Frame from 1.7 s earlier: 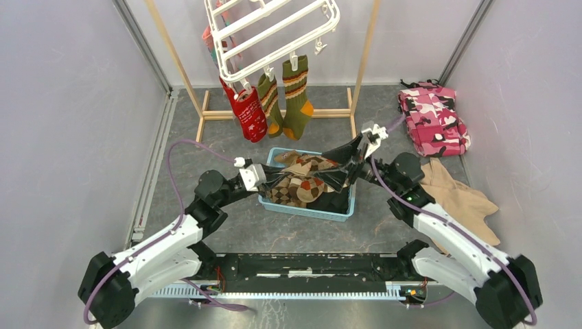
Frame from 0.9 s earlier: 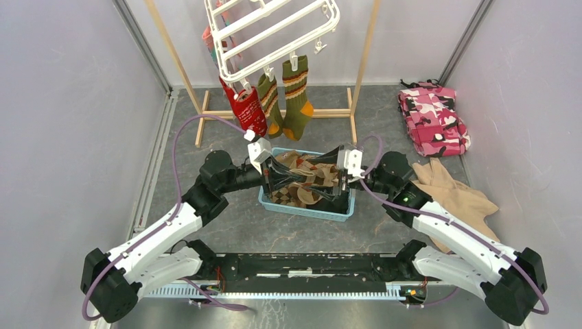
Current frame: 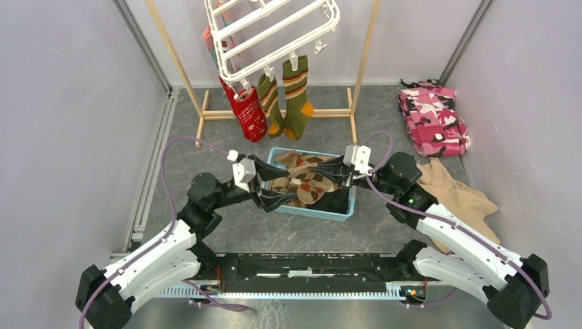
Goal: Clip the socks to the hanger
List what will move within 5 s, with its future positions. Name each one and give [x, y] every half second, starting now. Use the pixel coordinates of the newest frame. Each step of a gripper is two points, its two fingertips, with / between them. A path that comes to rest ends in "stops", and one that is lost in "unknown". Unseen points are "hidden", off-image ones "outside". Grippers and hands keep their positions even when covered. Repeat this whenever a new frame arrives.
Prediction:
robot's left gripper: [292, 173]/[297, 192] [288, 162]/[295, 184] [292, 166]/[296, 176] [296, 173]/[296, 173] [294, 167]/[294, 167] stops
robot's right gripper: [309, 165]/[309, 165] [308, 167]/[308, 167] [307, 167]/[307, 167] [306, 171]/[308, 163] [323, 116]/[337, 89] [318, 64]/[328, 38] [322, 60]/[329, 36] [316, 54]/[322, 30] [306, 54]/[311, 31] [305, 53]/[309, 31] [310, 54]/[314, 35]

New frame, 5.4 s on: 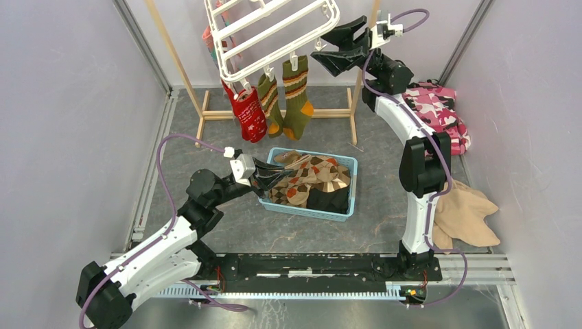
robot's right gripper: [312, 53]/[315, 32] [311, 50]/[314, 29] [310, 58]/[312, 38] [312, 60]/[313, 39] [312, 59]/[313, 41] [312, 54]/[313, 44] [312, 53]/[314, 39] [310, 53]/[312, 38] [308, 54]/[310, 38] [309, 50]/[312, 34] [310, 44]/[310, 40]

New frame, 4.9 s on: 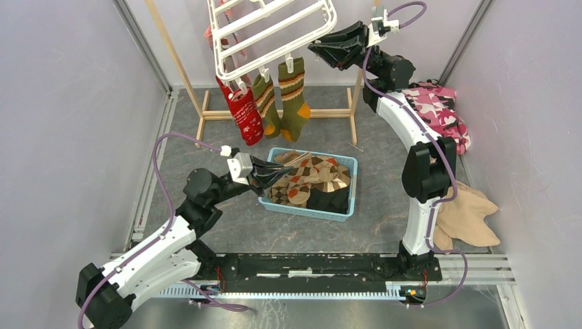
brown and orange argyle sock: [304, 177] [302, 155] [301, 127] [303, 109] [310, 103] [310, 103] [312, 101] [311, 98] [307, 98] [314, 96] [314, 94]
robot's left gripper: [293, 166]/[293, 166] [305, 131]/[305, 131] [303, 99]/[303, 99] [304, 81]/[304, 81] [305, 69]/[305, 69] [309, 69]/[309, 69] [308, 67]/[308, 67] [307, 65]/[307, 65] [308, 64]/[308, 64] [308, 65]/[308, 65] [298, 68]/[306, 76]
robot's right gripper: [310, 44]/[311, 39] [310, 44]/[310, 40] [309, 47]/[310, 43] [309, 49]/[309, 45] [308, 49]/[308, 45] [307, 50]/[308, 46] [307, 50]/[307, 46] [306, 50]/[307, 47] [306, 51]/[307, 45] [308, 60]/[310, 39] [325, 73]/[329, 48]

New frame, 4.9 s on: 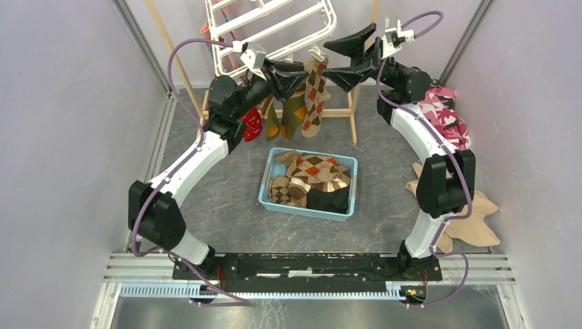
brown and orange argyle sock: [315, 95] [315, 92] [317, 92] [316, 92] [316, 92] [316, 91] [316, 93] [305, 101] [289, 104] [267, 102] [249, 103]
red patterned sock: [246, 113] [243, 111] [246, 112] [247, 113] [244, 113] [246, 113] [246, 113] [242, 110] [230, 105] [219, 101] [210, 97]
green striped sock: [270, 106] [267, 105] [271, 106] [269, 105] [268, 105] [268, 105] [268, 105] [265, 106] [258, 106] [246, 104] [233, 103]
green striped sock: [293, 101] [292, 100] [296, 100] [295, 99] [295, 99] [295, 99] [295, 98] [289, 100] [281, 102] [281, 104] [266, 105]
robot's left gripper: [301, 66]/[308, 72] [279, 88]/[294, 104] [262, 144]/[278, 161] [275, 147]/[286, 154] [300, 117]/[320, 125] [306, 93]/[323, 95] [316, 89]/[318, 89] [301, 91]/[301, 91] [285, 95]/[285, 95] [257, 96]/[257, 96] [238, 94]/[238, 94]
robot's right gripper: [321, 70]/[325, 44] [333, 87]/[342, 63] [337, 118]/[352, 101] [341, 147]/[359, 135] [341, 150]/[360, 140] [341, 151]/[359, 141] stops

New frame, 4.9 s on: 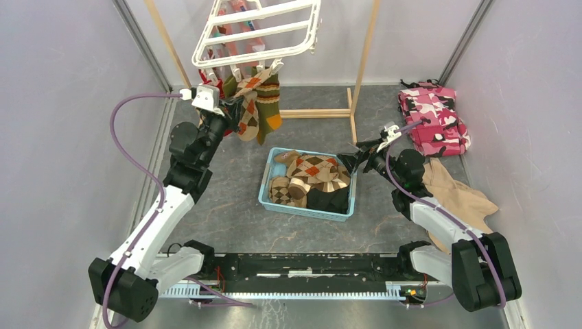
brown and orange argyle sock: [251, 103] [230, 103] [212, 103] [196, 99] [194, 96] [194, 102] [207, 107] [222, 111] [238, 115] stops
red patterned sock: [211, 98] [199, 93] [190, 83] [187, 71] [212, 62] [194, 71] [191, 77] [193, 83] [194, 89] stops
green striped sock: [235, 104] [219, 100] [204, 94] [197, 84] [198, 78] [199, 86] [201, 90] [204, 92] stops
green striped sock: [267, 105] [255, 105] [236, 104] [218, 101] [214, 96] [220, 101] [222, 103] stops
robot's left gripper: [242, 95]/[242, 95] [219, 91]/[219, 91] [203, 91]/[203, 91] [185, 87]/[185, 87] [183, 79]/[183, 79] [184, 84]/[190, 82] [188, 96]/[199, 95] [192, 108]/[206, 107] [198, 112]/[212, 116] [234, 139]/[244, 150] [285, 186]/[293, 199]
robot's right gripper: [338, 154]/[356, 144] [338, 154]/[355, 144] [335, 156]/[352, 144] [332, 158]/[348, 146] [331, 160]/[347, 147] [330, 160]/[346, 147] [330, 161]/[345, 148] [328, 162]/[344, 149] [327, 163]/[343, 149] [324, 166]/[338, 151] [325, 170]/[340, 153]

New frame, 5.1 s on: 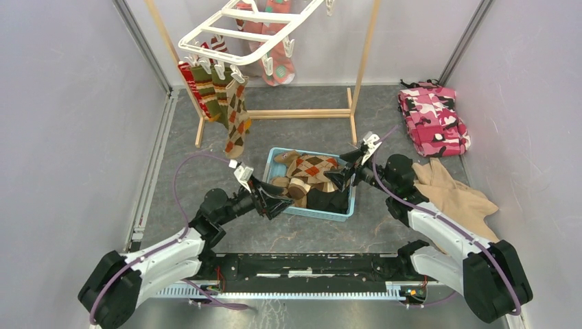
brown and orange argyle sock: [236, 119] [253, 110] [255, 109] [254, 108] [250, 110] [247, 112] [248, 112] [252, 110] [251, 111] stops
brown and orange argyle sock: [314, 170] [314, 170] [313, 167] [312, 163] [310, 163] [309, 164] [305, 168] [299, 173] stops
robot's left gripper: [284, 189]/[293, 199] [276, 185]/[288, 193] [271, 182]/[282, 189] [283, 188]/[292, 198] [304, 171]/[317, 187] [317, 163]/[317, 163] [307, 183]/[307, 183] [288, 175]/[288, 175] [293, 172]/[293, 172] stops
robot's right gripper: [325, 171]/[340, 156] [328, 172]/[337, 166] [333, 153]/[333, 153] [331, 151]/[331, 151] [319, 152]/[319, 152] [318, 151]/[318, 151] [316, 157]/[333, 140] [311, 185]/[319, 154] [300, 202]/[303, 174] [299, 191]/[301, 177] [303, 176]/[303, 176]

